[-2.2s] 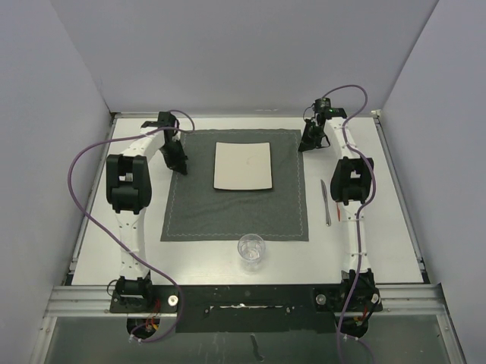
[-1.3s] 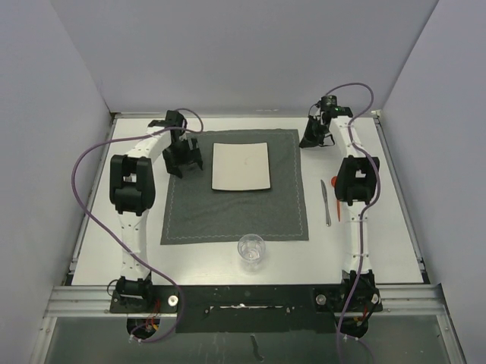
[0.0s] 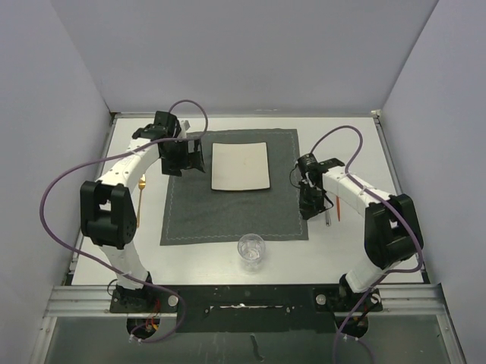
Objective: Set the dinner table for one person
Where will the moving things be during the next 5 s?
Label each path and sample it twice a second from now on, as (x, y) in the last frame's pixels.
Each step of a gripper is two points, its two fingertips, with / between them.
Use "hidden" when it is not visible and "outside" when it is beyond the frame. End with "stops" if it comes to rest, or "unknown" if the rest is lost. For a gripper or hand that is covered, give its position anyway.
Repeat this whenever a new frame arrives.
clear drinking glass: (251, 251) (251, 251) (251, 251) (251, 251) (251, 251) (251, 251) (251, 251) (251, 251) (249, 252) (247, 247) (259, 201)
robot's right gripper: (304, 218)/(306, 218) (300, 232)/(301, 232) (300, 232)/(301, 232) (300, 234)/(302, 234) (294, 214)/(308, 214) (303, 193)/(331, 195) (280, 218)/(298, 215) (253, 253)/(270, 245) (251, 253)/(263, 247) (257, 246)/(260, 245) (271, 197)/(275, 196)

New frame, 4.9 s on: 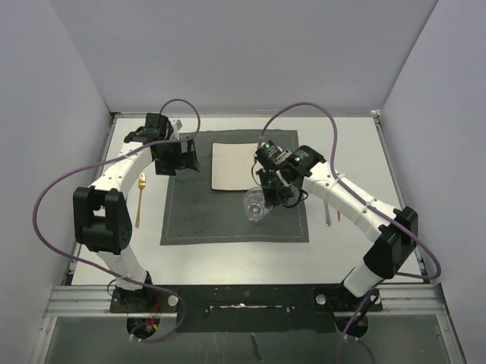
clear drinking glass: (257, 205) (270, 176) (283, 148) (285, 142) stops
robot's right gripper: (268, 205)/(271, 205) (278, 155)/(281, 155) (292, 148)/(295, 148) (292, 146)/(295, 146) (291, 143)/(294, 143) (292, 145)/(295, 145) (293, 145)/(295, 145) (295, 142)/(298, 142) (294, 146)/(296, 146) stops

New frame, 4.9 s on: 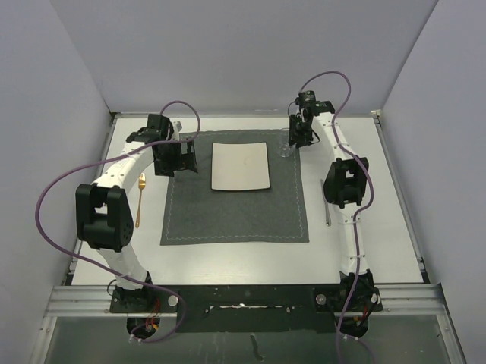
robot's right gripper: (291, 146)/(297, 147) (289, 144)/(297, 144) (291, 142)/(295, 142) (289, 141)/(296, 142) (288, 139)/(301, 141) (299, 117)/(314, 119) (319, 170)/(334, 172) (336, 192)/(345, 194) (331, 191)/(341, 193) (332, 190)/(345, 193) (333, 190)/(347, 193)

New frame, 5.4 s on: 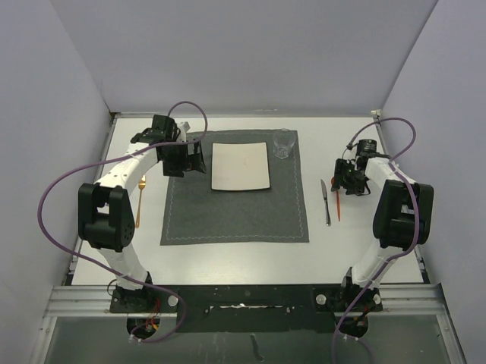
orange spoon: (337, 197) (337, 197) (337, 197) (338, 198) (339, 199) (342, 197) (333, 196) (313, 187) (299, 187) (289, 188) (287, 189)
robot's right gripper: (333, 190)/(346, 193) (330, 193)/(342, 196) (330, 193)/(341, 194) (338, 194)/(340, 194) (339, 196)/(341, 196) (341, 193)/(343, 193) (331, 193)/(334, 193) (311, 183)/(314, 183) (298, 184)/(300, 184) (286, 186)/(288, 186) (286, 186)/(288, 186)

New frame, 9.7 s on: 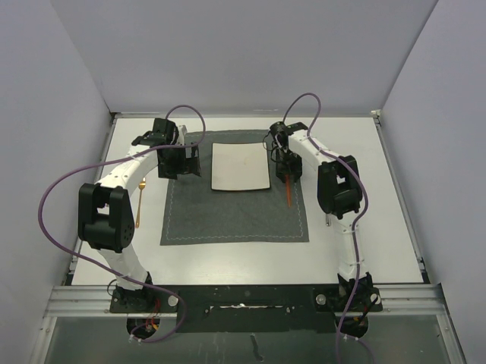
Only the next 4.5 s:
robot's left gripper: (177, 177)/(201, 174) (177, 177)/(201, 174) (177, 177)/(201, 174) (177, 177)/(200, 174) (176, 177)/(200, 174) (176, 177)/(200, 174) (176, 177)/(200, 174) (176, 177)/(200, 174) (176, 177)/(200, 175) (153, 156)/(181, 156)
robot's right gripper: (285, 181)/(295, 181) (286, 165)/(296, 166) (296, 177)/(297, 177) (299, 183)/(301, 183) (298, 184)/(299, 184) (298, 184)/(299, 184) (300, 184)/(302, 184) (303, 186)/(304, 186) (310, 174)/(312, 174) (312, 175)/(328, 177)

